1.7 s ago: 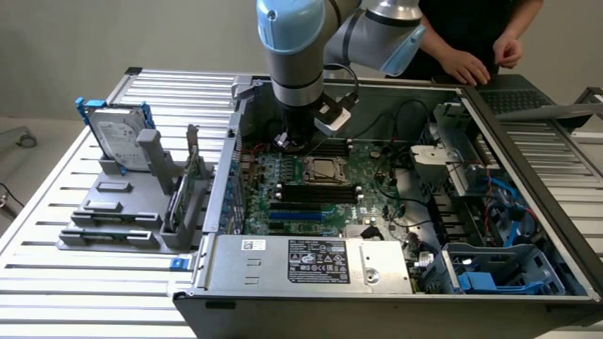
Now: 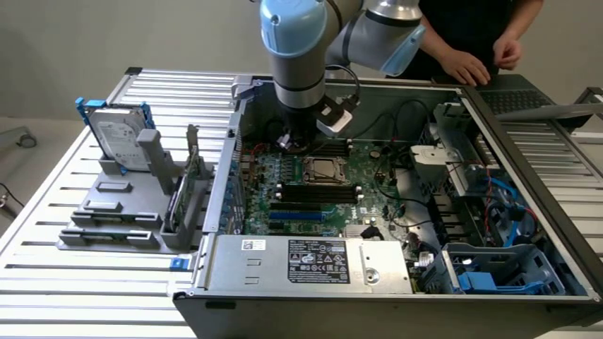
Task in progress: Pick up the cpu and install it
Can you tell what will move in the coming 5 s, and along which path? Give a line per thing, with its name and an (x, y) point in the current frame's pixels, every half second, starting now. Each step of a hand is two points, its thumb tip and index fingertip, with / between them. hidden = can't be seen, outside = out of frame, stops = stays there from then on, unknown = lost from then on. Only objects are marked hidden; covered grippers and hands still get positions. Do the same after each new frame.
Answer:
hand on the left: (482, 68)/(490, 79) (487, 62)/(492, 72) (492, 56)/(494, 65) (496, 51)/(495, 59) (496, 51)/(495, 59) (497, 50)/(494, 59) (499, 50)/(493, 58) stops
hand on the right: (496, 61)/(499, 65) (495, 57)/(499, 62) (495, 53)/(498, 60) (495, 50)/(498, 57) (495, 48)/(498, 56) (496, 46)/(498, 55) (495, 44)/(498, 53) stops

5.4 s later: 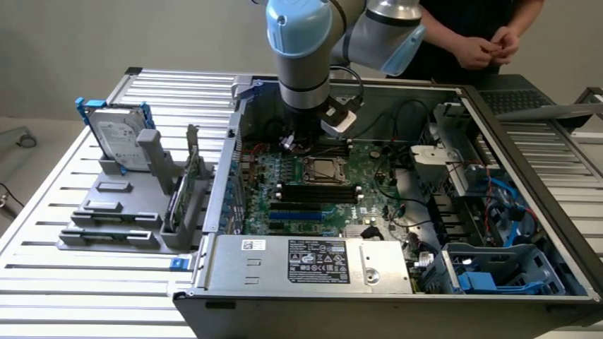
hand on the left: (500, 47)/(492, 57) (487, 62)/(490, 74) (480, 68)/(487, 82) (479, 69)/(483, 85) (479, 69)/(483, 84) (480, 68)/(485, 82) (481, 67)/(488, 79) stops
hand on the right: (491, 42)/(495, 54) (496, 44)/(495, 60) (498, 46)/(496, 63) (498, 46)/(496, 63) (498, 46)/(496, 64) (498, 46)/(496, 64) (497, 47)/(496, 64) (497, 48)/(495, 64) (492, 48)/(492, 61) (486, 51)/(488, 59) (482, 61)/(485, 69)

